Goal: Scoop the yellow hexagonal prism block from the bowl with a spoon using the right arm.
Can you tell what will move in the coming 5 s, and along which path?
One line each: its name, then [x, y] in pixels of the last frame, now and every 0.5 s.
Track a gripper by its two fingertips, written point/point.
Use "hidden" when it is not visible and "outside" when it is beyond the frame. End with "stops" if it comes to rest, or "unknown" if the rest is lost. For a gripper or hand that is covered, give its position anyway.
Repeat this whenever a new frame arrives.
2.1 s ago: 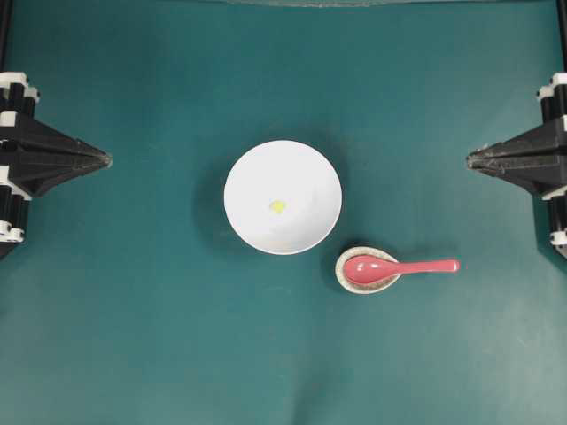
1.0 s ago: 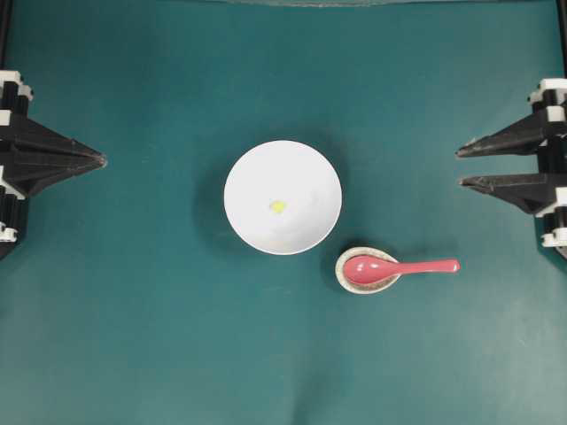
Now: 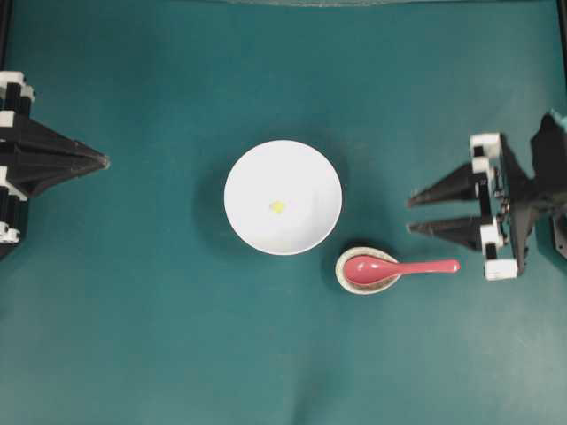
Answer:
red spoon: [395, 269] [395, 269] [395, 269] [395, 269] [395, 269] [395, 269] [395, 269] [391, 271] [380, 255] [365, 232] [349, 209]
robot's right gripper: [419, 238]/[414, 190] [428, 268]/[422, 224] [423, 282]/[418, 239] [422, 286]/[416, 243] [420, 287]/[415, 245] [421, 287]/[415, 245] [420, 289]/[415, 246] [417, 283]/[413, 254] [408, 269]/[405, 238] [384, 250]/[382, 218] [374, 220]/[376, 189]

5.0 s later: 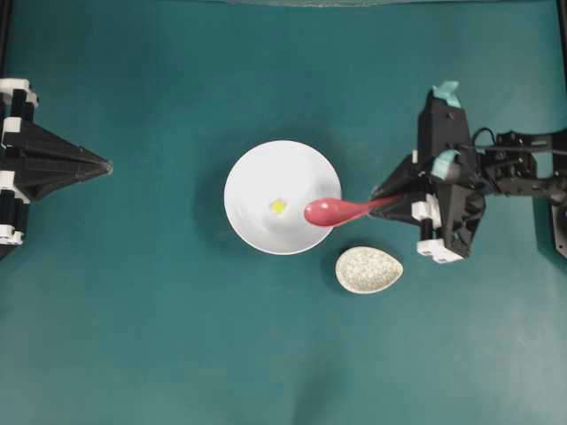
red spoon: [349, 209] [333, 207] [316, 205] [319, 209] [307, 208] [290, 198] [292, 188] [304, 186] [314, 186] [314, 190] [295, 191]
yellow hexagonal block: [278, 206] [278, 206] [278, 206] [278, 206] [272, 201] hidden hidden hidden [273, 193] [273, 193] [257, 191]
robot's right gripper: [375, 220]/[376, 189] [354, 216]/[356, 186] [333, 215]/[335, 186] [334, 218]/[336, 189] [319, 215]/[322, 186] [302, 205]/[305, 175] [293, 193]/[296, 162] [323, 192]/[326, 161] [334, 198]/[339, 169] [324, 202]/[331, 174] [303, 197]/[309, 170]

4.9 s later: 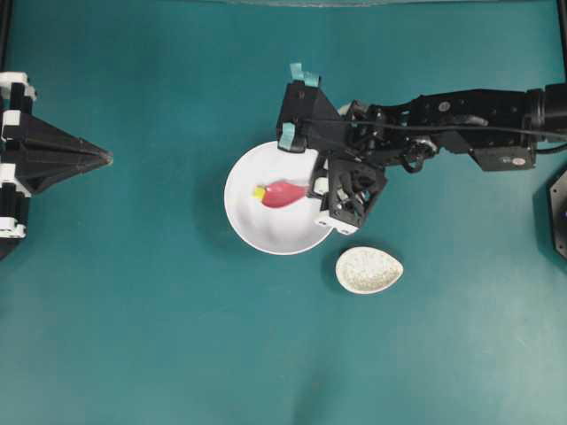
red spoon: [297, 192] [286, 188] [284, 187] [286, 187] [289, 189] [286, 196] [285, 198] [284, 193] [292, 171] [302, 151] [303, 150]
yellow hexagonal block: [260, 192] [248, 188] [244, 186] [246, 185] [248, 187] [257, 194] [259, 196] [259, 191] [263, 171] [270, 152] [270, 151]
robot's right gripper: [308, 200]/[314, 172] [292, 193]/[299, 165] [293, 193]/[299, 165] [296, 193]/[302, 165] [301, 198]/[307, 170] [303, 207]/[309, 180] [303, 209]/[309, 182] [302, 207]/[308, 180] [317, 185]/[321, 153] [333, 165]/[336, 130] unknown

